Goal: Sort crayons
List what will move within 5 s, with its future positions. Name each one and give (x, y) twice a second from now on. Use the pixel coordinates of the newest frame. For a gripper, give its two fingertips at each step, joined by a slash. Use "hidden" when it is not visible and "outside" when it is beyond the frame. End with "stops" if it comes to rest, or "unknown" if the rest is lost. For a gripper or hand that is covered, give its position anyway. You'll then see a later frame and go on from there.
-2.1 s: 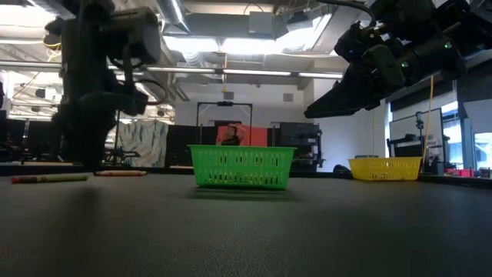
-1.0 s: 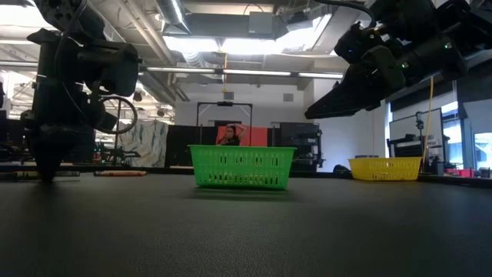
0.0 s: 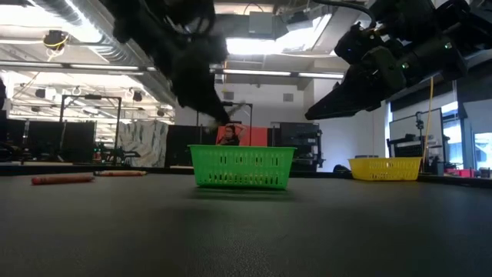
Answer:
red crayon: (63, 180) (81, 182) (80, 182) (78, 182) (77, 182) (77, 182) (77, 182) (75, 182) (91, 164) (141, 121) (214, 118)
yellow-green crayon: (224, 119) (230, 131) (229, 129) (229, 128) (231, 136) (242, 179) stops
left gripper: (225, 123)/(228, 121) (234, 142)/(238, 141) (234, 141)/(237, 140) (233, 140)/(237, 140) (231, 134)/(234, 134) (216, 107)/(220, 105) (150, 121)/(155, 119) (95, 176)/(100, 174) (108, 165)/(111, 163) (152, 118)/(155, 116) (223, 115)/(226, 112)

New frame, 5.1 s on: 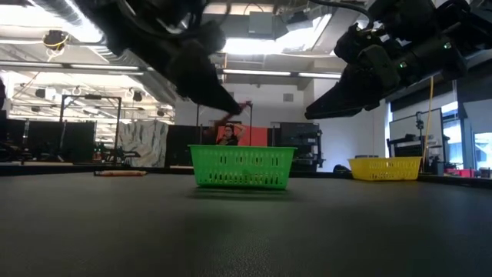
red crayon: (228, 117) (237, 180) stops
orange crayon: (121, 174) (121, 174) (121, 174) (121, 174) (121, 174) (121, 169) (120, 162) (119, 155) (103, 103) (83, 82) (54, 68)
left gripper: (238, 114)/(241, 112) (241, 130)/(244, 127) (196, 103)/(200, 102) (143, 139)/(148, 138) (128, 167)/(132, 167) (126, 170)/(129, 169) (126, 163)/(129, 162) (126, 156)/(129, 155) (106, 104)/(110, 103) (86, 83)/(91, 81) (57, 71)/(63, 67)

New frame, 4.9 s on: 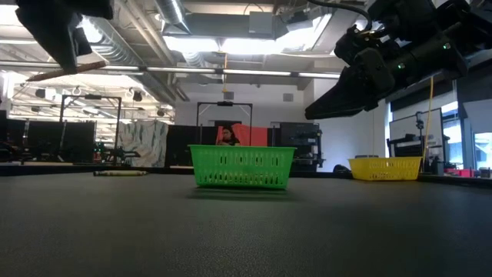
left gripper: (70, 74)/(75, 71) outside outside outside (118, 113)/(123, 113) (130, 152)/(135, 151) (132, 175)/(135, 173) (132, 173)/(135, 172) (128, 171)/(131, 170) (131, 177)/(134, 176) (130, 167)/(134, 166)
right gripper: (306, 118)/(305, 111) (306, 118)/(305, 111) (306, 117)/(305, 110) (303, 112)/(303, 105) (301, 112)/(301, 109) (301, 118)/(301, 115) (302, 125)/(302, 122) (305, 129)/(304, 127) stops

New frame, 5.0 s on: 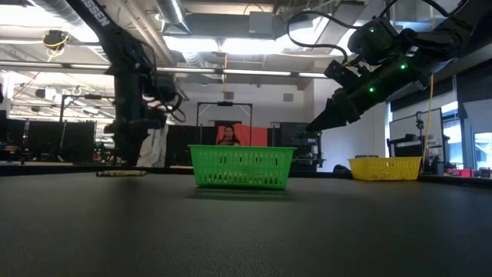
pale green crayon: (121, 174) (121, 174) (121, 174) (121, 174) (121, 174) (159, 148) (198, 122) (223, 113) (229, 129) (234, 145) (240, 178)
left gripper: (130, 167)/(134, 166) (128, 168)/(131, 168) (127, 172)/(130, 171) (126, 175)/(129, 173) (125, 178)/(128, 176) (161, 152)/(165, 150) (198, 126)/(202, 124) (223, 117)/(227, 114) (230, 132)/(234, 129) (238, 146)/(242, 144) (242, 143)/(248, 139)
right gripper: (307, 131)/(306, 129) (307, 131)/(306, 129) (307, 131)/(306, 129) (307, 131)/(306, 129) (307, 132)/(306, 129) (306, 131)/(306, 129) (306, 131)/(305, 129) (305, 129)/(304, 127) (303, 125)/(302, 122) (301, 120)/(299, 117) (300, 119)/(298, 116)

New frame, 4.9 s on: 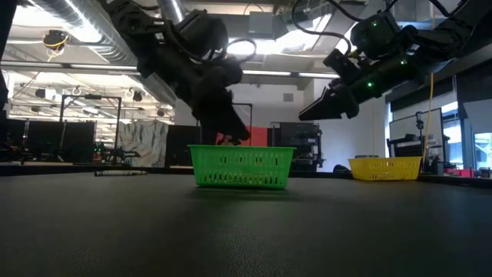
red crayon: (237, 180) (235, 178) (233, 176) (228, 162) (223, 149) (177, 113) (129, 82) hidden hidden hidden hidden
green plastic basket: (242, 166) (240, 165) (237, 163) (235, 164) stops
left gripper: (244, 141)/(249, 137) (235, 158)/(239, 155) (226, 174)/(230, 172) (228, 163)/(232, 161) (230, 153)/(234, 150) (188, 120)/(193, 118) (139, 89)/(145, 87) outside outside outside (122, 135)/(128, 134)

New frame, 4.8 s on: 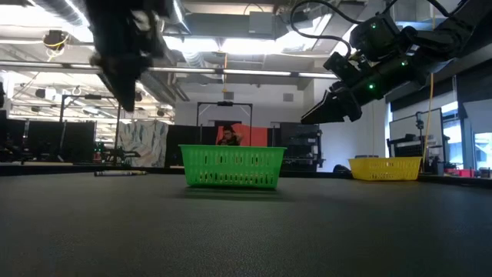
gray crayon: (117, 174) (117, 174) (117, 174) (118, 173) (165, 137) (209, 97) (244, 64) (257, 74) (293, 102) (345, 137) hidden
left gripper: (127, 112)/(133, 112) (117, 160)/(122, 160) (112, 175)/(116, 173) (114, 178)/(117, 176) (162, 138)/(165, 137) (208, 100)/(211, 98) (245, 70)/(248, 67) (236, 84)/(239, 82) (217, 116)/(220, 114) (212, 125)/(215, 122) (204, 119)/(207, 117)
right gripper: (301, 123)/(301, 119) (302, 125)/(301, 119) (302, 125)/(301, 119) (302, 125)/(301, 119) (296, 111)/(294, 107) (268, 83)/(267, 79) (245, 60)/(245, 56) (255, 70)/(255, 67) (289, 99)/(289, 97) (341, 136)/(343, 134) (352, 151)/(355, 150)

